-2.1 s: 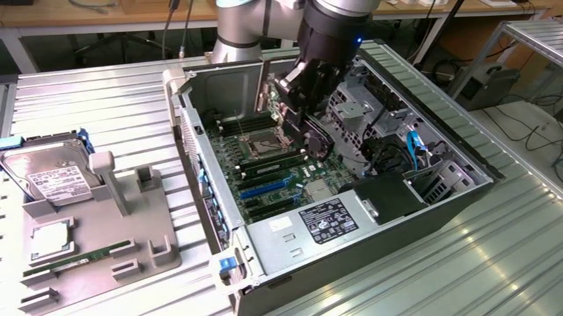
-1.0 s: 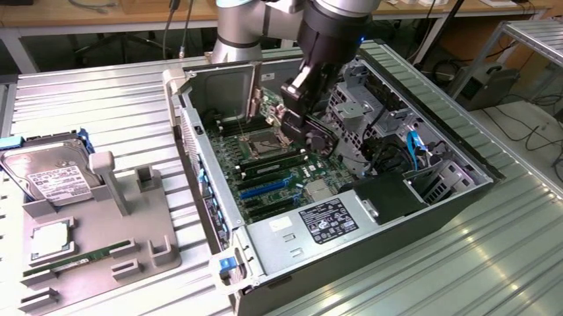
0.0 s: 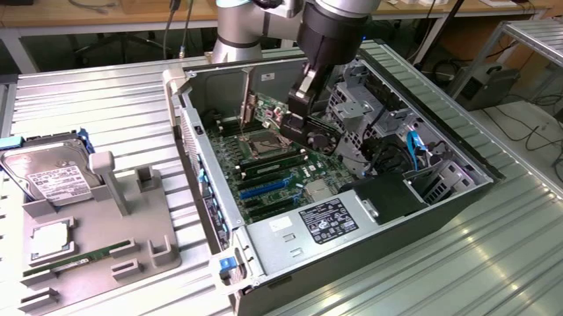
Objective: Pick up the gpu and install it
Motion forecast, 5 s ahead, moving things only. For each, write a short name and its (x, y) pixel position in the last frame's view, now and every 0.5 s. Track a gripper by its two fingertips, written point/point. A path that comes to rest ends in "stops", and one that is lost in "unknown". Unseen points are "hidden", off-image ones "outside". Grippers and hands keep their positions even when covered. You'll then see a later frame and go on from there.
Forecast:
graphics card with black fan: (291, 124) (291, 125) (290, 126) (289, 127) (288, 128) (287, 129) (287, 131) (286, 133) (284, 136) (280, 140) (275, 146)
gripper: (302, 119)/(298, 126) (301, 120)/(298, 126) (301, 120)/(299, 127) (300, 119)/(299, 127) (299, 119)/(299, 127) (298, 120)/(299, 128) (296, 122)/(299, 130) (296, 124)/(299, 131) (295, 126)/(299, 134) (290, 130)/(295, 138) (284, 135)/(288, 143)

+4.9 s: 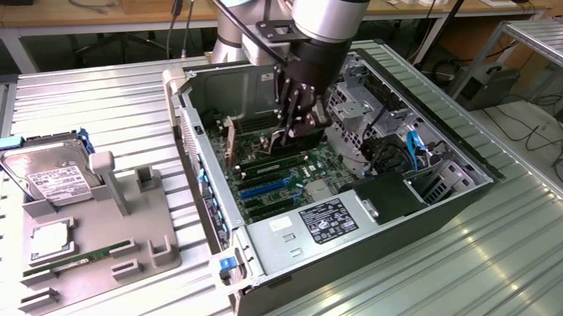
graphics card with black fan: (276, 145) (273, 151) (270, 155) (268, 160) (267, 163) (265, 166) (264, 169) (263, 171) stops
gripper: (285, 134)/(289, 142) (280, 140)/(284, 147) (278, 145)/(283, 153) (277, 150)/(281, 158) (274, 155)/(278, 162) (273, 159)/(277, 166) (271, 163)/(275, 171) (271, 165)/(275, 173) stops

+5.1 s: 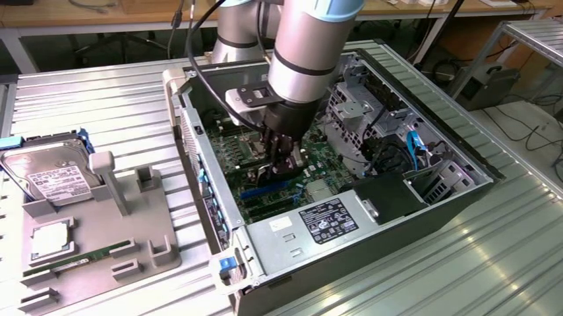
gripper: (269, 169)/(273, 176) (268, 170)/(272, 178) (268, 171)/(272, 179) (268, 172)/(272, 180) (268, 173)/(272, 181) (268, 175)/(272, 182) (267, 173)/(272, 182) (265, 167)/(266, 169) (263, 169)/(263, 169) (263, 164)/(263, 165) (263, 164)/(263, 165)

